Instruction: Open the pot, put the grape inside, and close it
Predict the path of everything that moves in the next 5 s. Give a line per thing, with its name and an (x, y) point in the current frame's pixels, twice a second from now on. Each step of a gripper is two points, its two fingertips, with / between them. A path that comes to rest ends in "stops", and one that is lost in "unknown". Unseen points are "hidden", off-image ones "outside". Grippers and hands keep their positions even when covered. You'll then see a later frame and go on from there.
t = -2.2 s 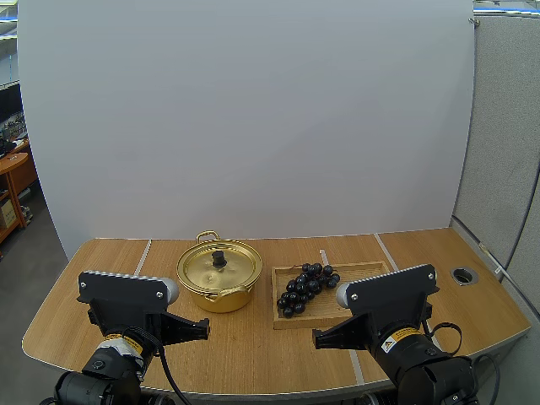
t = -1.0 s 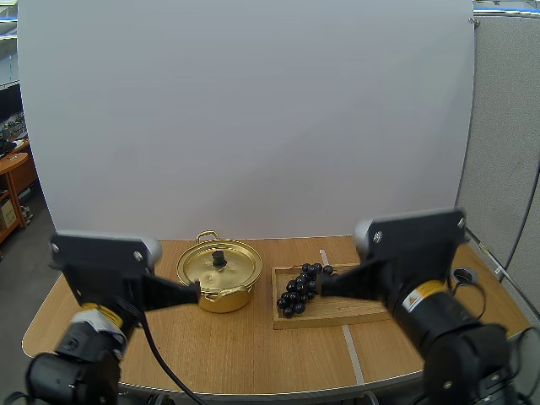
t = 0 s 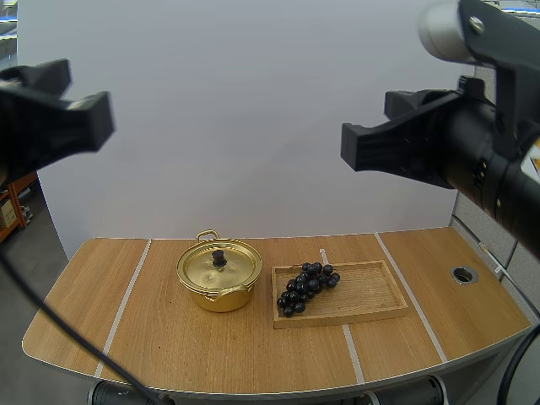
gold pot lid with black knob: (219, 266) (219, 266) (219, 266) (219, 266) (219, 266) (219, 266) (219, 266) (219, 266) (218, 256) (215, 241) (209, 192)
left gripper: (56, 63)/(66, 62) (103, 113)/(111, 114) (150, 164)/(155, 165) (137, 177)/(174, 187) (157, 201)/(192, 213) (188, 223)/(208, 233) (204, 235)/(222, 246) (208, 247)/(225, 256) (209, 243)/(224, 251) (209, 229)/(222, 236) (203, 182)/(214, 188)
right gripper: (387, 96)/(396, 95) (367, 152)/(374, 152) (347, 208)/(353, 208) (331, 234)/(360, 232) (323, 238)/(367, 235) stops

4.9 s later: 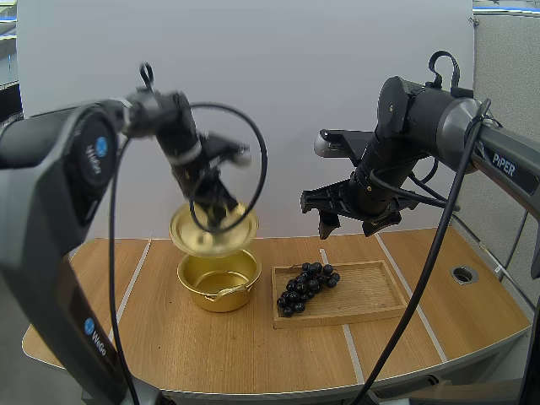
gold pot lid with black knob: (213, 229) (193, 71) hidden hidden hidden hidden hidden hidden hidden hidden hidden
bunch of dark grapes: (307, 288) (307, 288) (307, 288) (307, 288) (307, 288) (307, 288) (308, 288) (308, 288) (308, 287) (301, 271) (259, 230)
left gripper: (208, 218)/(219, 224) (186, 62)/(198, 68) outside outside outside outside outside outside outside outside outside
right gripper: (323, 238)/(367, 235) (322, 236)/(366, 235) (314, 225)/(358, 229) (306, 214)/(350, 224) (301, 236)/(343, 244) (296, 257)/(335, 264) (298, 270)/(331, 275) (303, 276)/(329, 281) (304, 275)/(327, 280) (296, 255)/(318, 259) (248, 213)/(271, 212)

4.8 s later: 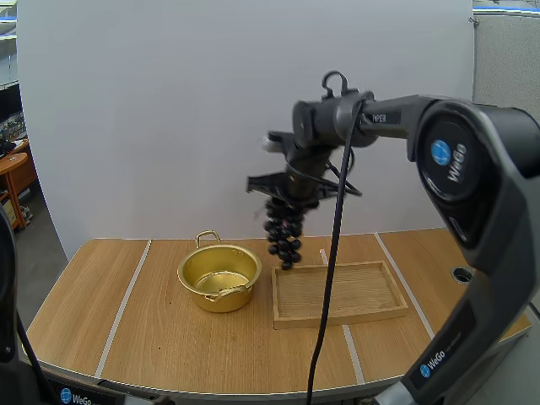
bunch of dark grapes: (285, 230) (220, 230) (222, 250) (225, 264) (219, 270) (213, 276) stops
right gripper: (276, 211)/(299, 213) (207, 215)/(230, 212) (205, 239)/(228, 235) (211, 259)/(232, 254) (208, 267)/(229, 262) (203, 274)/(225, 268) (197, 278)/(232, 269) (197, 256)/(233, 246) (205, 215)/(248, 206) (235, 205)/(273, 200) (290, 198)/(314, 245)

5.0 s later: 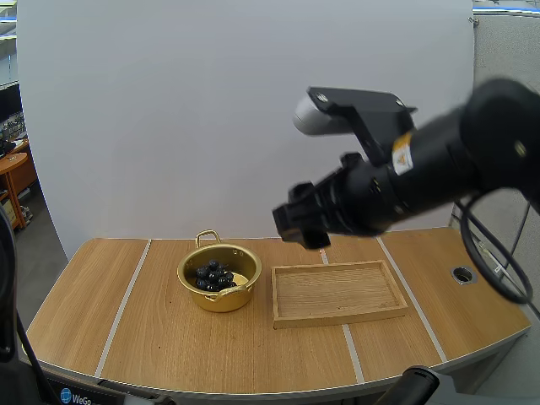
gold pot lid with black knob: hidden hidden hidden hidden hidden (161, 42) (175, 94) (198, 181) (213, 246) (221, 251) (223, 259)
left gripper: outside outside outside outside outside (154, 31)/(167, 37) (168, 84)/(181, 89) (192, 171)/(204, 176) (208, 237)/(219, 242) (216, 242)/(227, 247) (218, 249)/(228, 254)
right gripper: (290, 198)/(314, 245) (325, 222)/(345, 269) (339, 236)/(347, 249) (342, 239)/(347, 246) stops

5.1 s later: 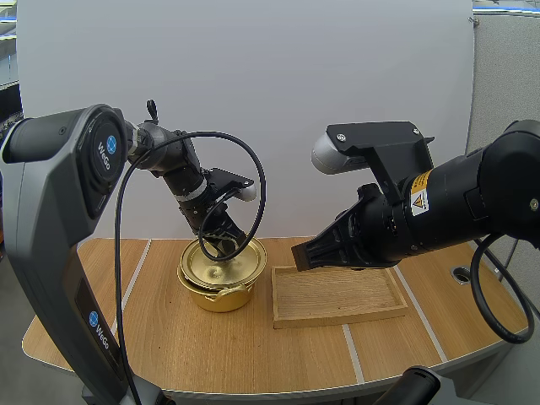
left gripper: (218, 251)/(228, 256) (212, 255)/(223, 260) (209, 253)/(226, 260) (209, 238)/(229, 247) (211, 213)/(233, 225) (187, 95)/(216, 104) (162, 28)/(195, 30) outside (88, 132)/(127, 143) (110, 172)/(119, 173) (123, 178)/(131, 179)
right gripper: (344, 240)/(349, 247) (344, 240)/(349, 247) (344, 240)/(349, 247) (344, 240)/(349, 247) (344, 240)/(349, 247) (344, 240)/(349, 247) (347, 238)/(352, 244) (357, 228)/(362, 232) (378, 198)/(384, 200) (409, 176)/(417, 175) (390, 190)/(397, 189)

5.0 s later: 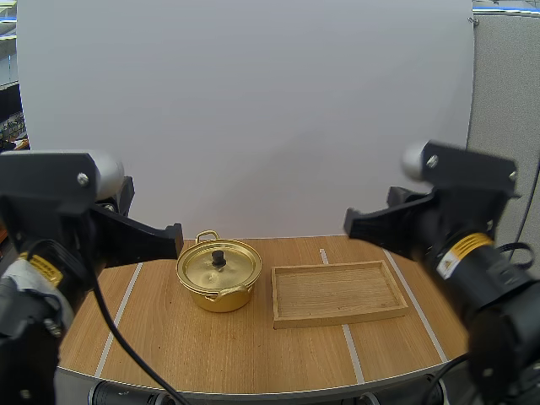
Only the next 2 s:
left gripper: (123, 178)/(131, 179) (140, 229)/(148, 229) (147, 271)/(152, 272) (150, 283)/(155, 283) (150, 283)/(155, 283)
right gripper: (390, 190)/(397, 189) (364, 274)/(370, 274) (363, 292)/(368, 291) stops

